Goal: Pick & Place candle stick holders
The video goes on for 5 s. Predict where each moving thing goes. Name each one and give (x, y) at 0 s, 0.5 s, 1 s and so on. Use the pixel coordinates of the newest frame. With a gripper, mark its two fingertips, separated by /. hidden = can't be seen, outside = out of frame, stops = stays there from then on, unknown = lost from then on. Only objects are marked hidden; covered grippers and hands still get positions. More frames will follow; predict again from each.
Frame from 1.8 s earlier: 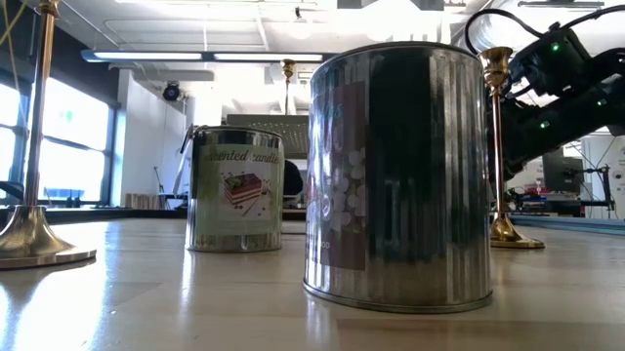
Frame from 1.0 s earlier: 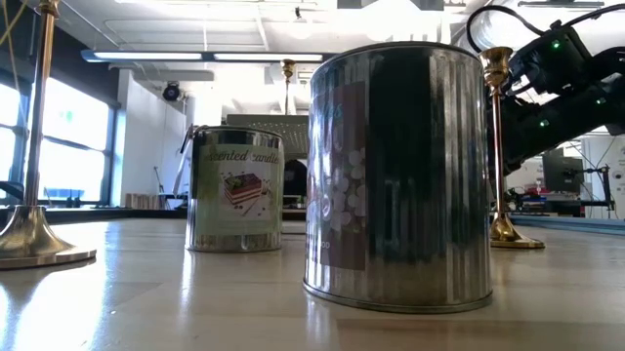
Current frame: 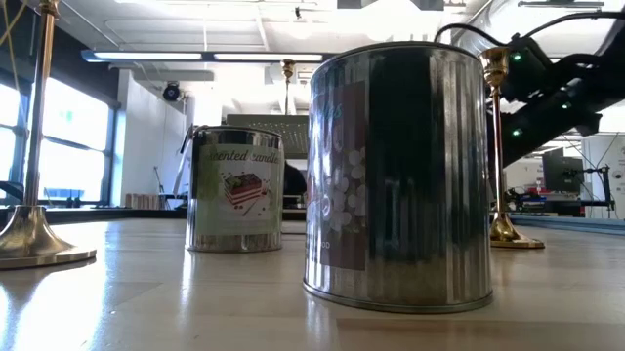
robot's right gripper: (416, 187)/(424, 191) (403, 201)/(413, 201) (425, 196)/(437, 194) (431, 136)/(445, 141) (416, 54)/(431, 60) (382, 42)/(395, 47) (346, 65)/(357, 70) (327, 98)/(340, 102) (323, 110)/(335, 116) (319, 110)/(332, 116) (317, 90)/(330, 97)

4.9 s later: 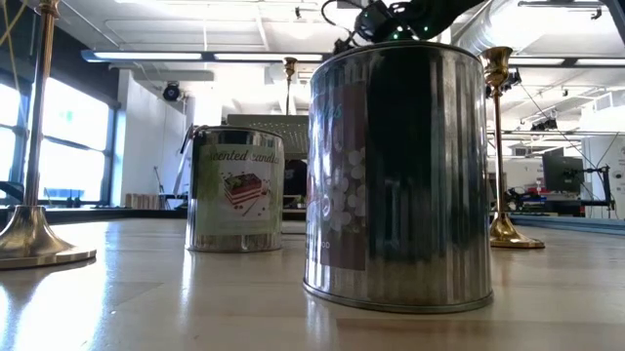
robot's right gripper: (317, 100)/(330, 107) (333, 32)/(343, 47) outside outside outside outside/(477, 1) (476, 1)/(520, 30) (470, 41)/(522, 60) (459, 45)/(510, 63) (461, 58)/(511, 74) (461, 59)/(508, 73)

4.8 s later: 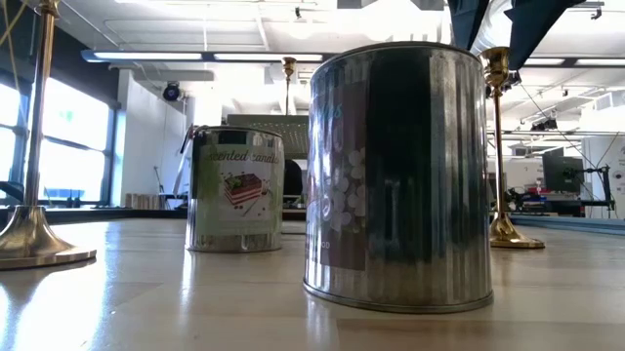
brass candlestick holder: (500, 148) (500, 148) (500, 148) (500, 148) (500, 148) (500, 148) (500, 148) (498, 148) (492, 147) (500, 142) (430, 48)
robot's right gripper: (461, 58)/(511, 74) (463, 60)/(506, 73) (461, 64)/(504, 76) (466, 63)/(507, 76) (463, 71)/(503, 81) (463, 70)/(504, 82) (465, 71)/(503, 81) (476, 73)/(499, 79) (475, 77)/(491, 81) (487, 66)/(502, 71) outside/(446, 3)

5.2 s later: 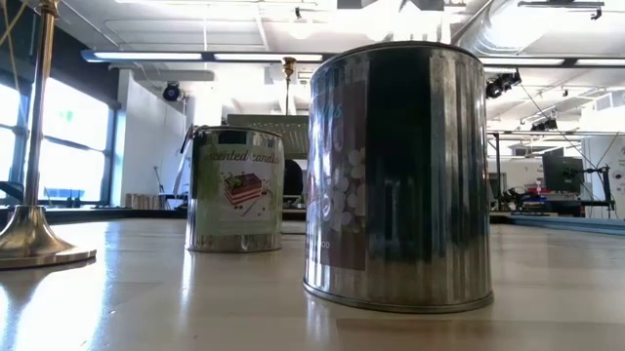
brass candlestick holder: (401, 10) (334, 20) (284, 3) (278, 5) (283, 4) (309, 7) (322, 10) stops

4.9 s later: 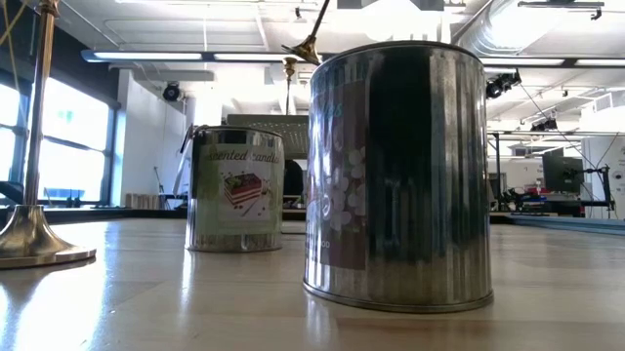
brass candlestick holder: (321, 13) (319, 15) (283, 3) (245, 6) (263, 25) (291, 25) (282, 43) (281, 59) (285, 73) (288, 78) (288, 80)
robot's left gripper: outside outside outside outside (285, 22)/(286, 21) (312, 16)/(312, 15) (288, 32)/(288, 31) (286, 49)/(286, 49) (297, 72)/(297, 72) (298, 84)/(298, 84) (296, 88)/(297, 86)

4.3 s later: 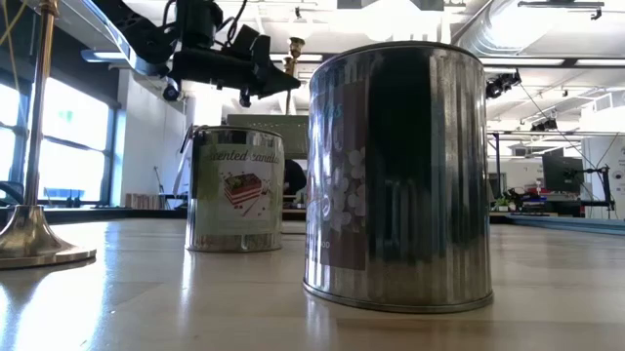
robot's left gripper: (299, 82)/(300, 82) (296, 87)/(296, 86) (295, 88)/(297, 86) (295, 94)/(297, 93) (295, 93)/(297, 92) (294, 95)/(297, 90) (294, 97)/(302, 84) (283, 98)/(292, 86) (240, 71)/(246, 54) (209, 41)/(203, 7) outside

